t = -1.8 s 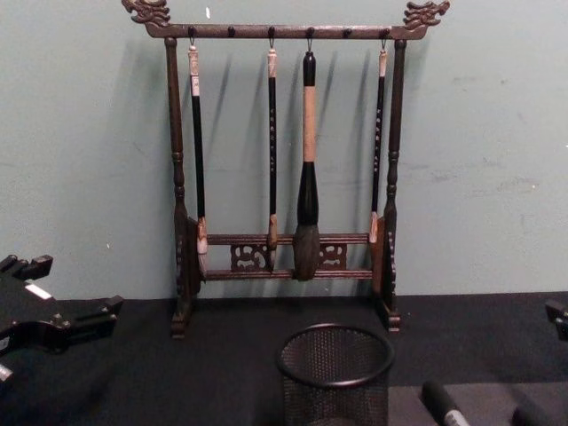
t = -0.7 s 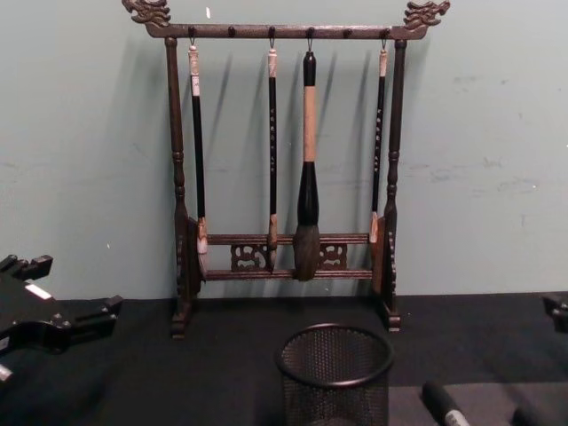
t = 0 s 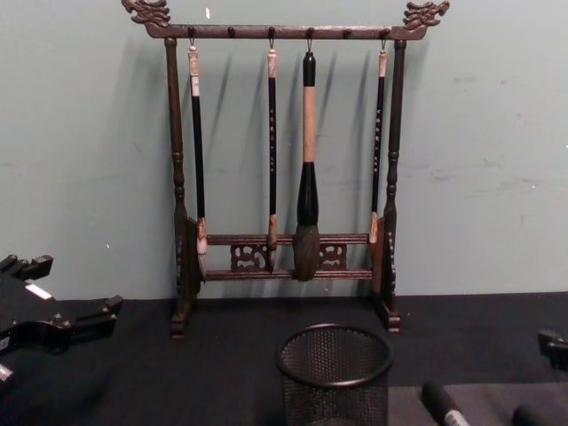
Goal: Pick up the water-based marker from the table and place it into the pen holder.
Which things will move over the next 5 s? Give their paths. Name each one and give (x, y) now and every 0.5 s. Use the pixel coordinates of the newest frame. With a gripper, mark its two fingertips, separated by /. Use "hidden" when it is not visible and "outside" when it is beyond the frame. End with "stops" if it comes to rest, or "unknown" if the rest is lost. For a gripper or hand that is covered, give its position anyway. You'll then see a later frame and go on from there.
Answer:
black and silver marker: (531, 418) (531, 418) (531, 418) (531, 418) (531, 418) (531, 418) (531, 418) (540, 417) (545, 370) (551, 324) (497, 255)
robot's right gripper: (548, 342)/outside (539, 385)/outside (529, 420)/outside outside outside outside outside outside outside (531, 320)/(548, 314) (458, 209)/(473, 203)

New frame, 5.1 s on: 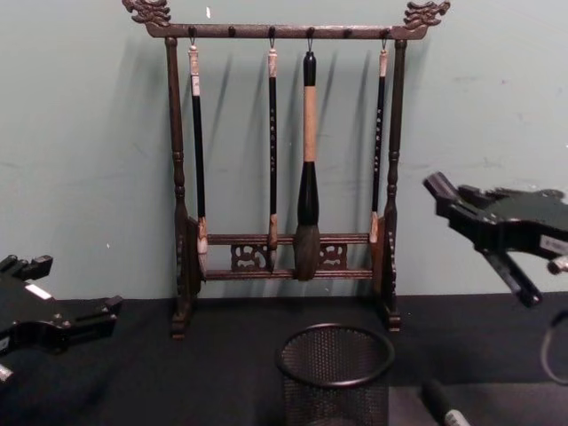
black and silver marker: (483, 240) (398, 224) (361, 238) (329, 250) (321, 255) (318, 312) (340, 355) (340, 357) (329, 356) stops
robot's right gripper: (445, 202)/(460, 196) (361, 183)/(376, 177) (307, 196)/(321, 190) (284, 208)/(298, 201) (274, 216)/(288, 209) (274, 216)/(290, 209) (258, 223)/(301, 201) (251, 227)/(309, 199) (317, 196)/(379, 171) (408, 238)/(473, 213) (419, 301)/(489, 274)

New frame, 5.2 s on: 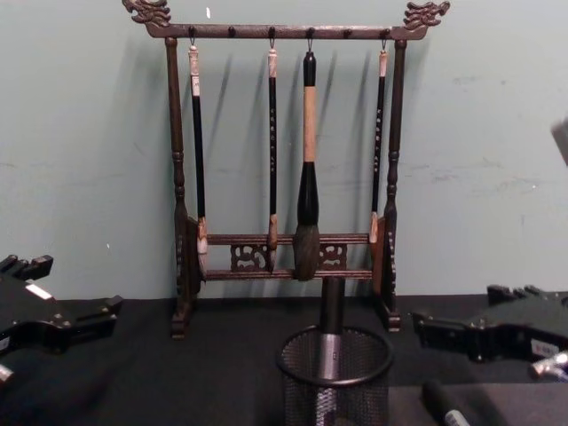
black and silver marker: (449, 412) (449, 412) (449, 412) (449, 412) (449, 412) (449, 412) (449, 412) (449, 412) (452, 405) (457, 393) (456, 363)
robot's right gripper: (421, 320)/(493, 294) (424, 361)/(498, 336) (424, 395)/(497, 370) (418, 412)/(489, 387) (414, 422)/(485, 399) outside/(482, 403) outside/(482, 403) (420, 423)/(472, 405) (440, 417)/(456, 411) (441, 416)/(456, 411) (443, 343)/(458, 339)

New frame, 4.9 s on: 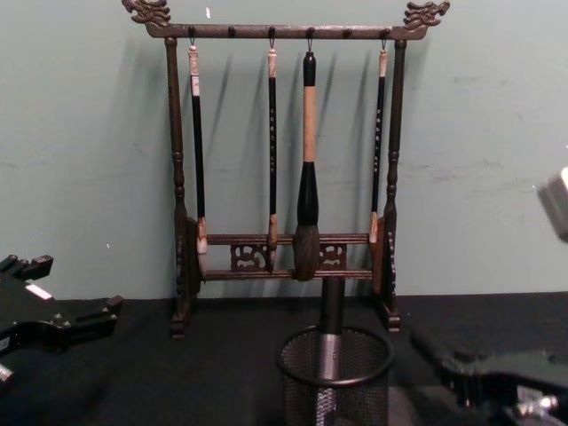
black and silver marker: (329, 356) (329, 356) (329, 356) (329, 356) (329, 356) (329, 356) (329, 356) (337, 356) (340, 358) (341, 360) (342, 362)
black and silver marker: (461, 383) (433, 283) (378, 232) (338, 232) (326, 243) (320, 252) (319, 257) (317, 330) (328, 355) (342, 363) (357, 371)
robot's right gripper: (442, 367)/(458, 363) (419, 241)/(434, 238) (352, 201)/(367, 197) (311, 207)/(326, 203) (297, 219)/(311, 215) (292, 223)/(307, 219) (289, 233)/(304, 229) (285, 233)/(308, 227) (265, 238)/(324, 222) (265, 237)/(333, 219) (381, 226)/(451, 209)

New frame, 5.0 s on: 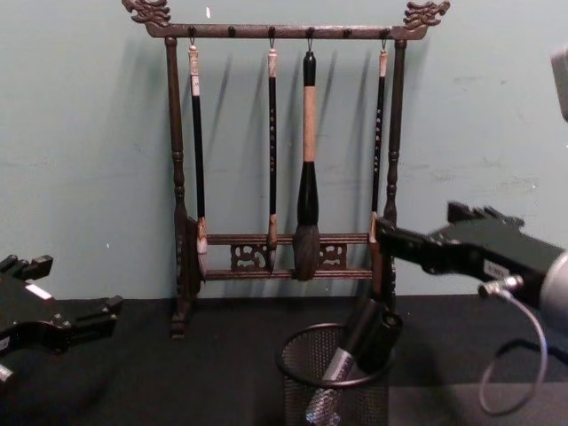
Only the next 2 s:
robot's right gripper: (381, 226)/(451, 209) (421, 304)/(490, 286) (427, 311)/(496, 294) stops

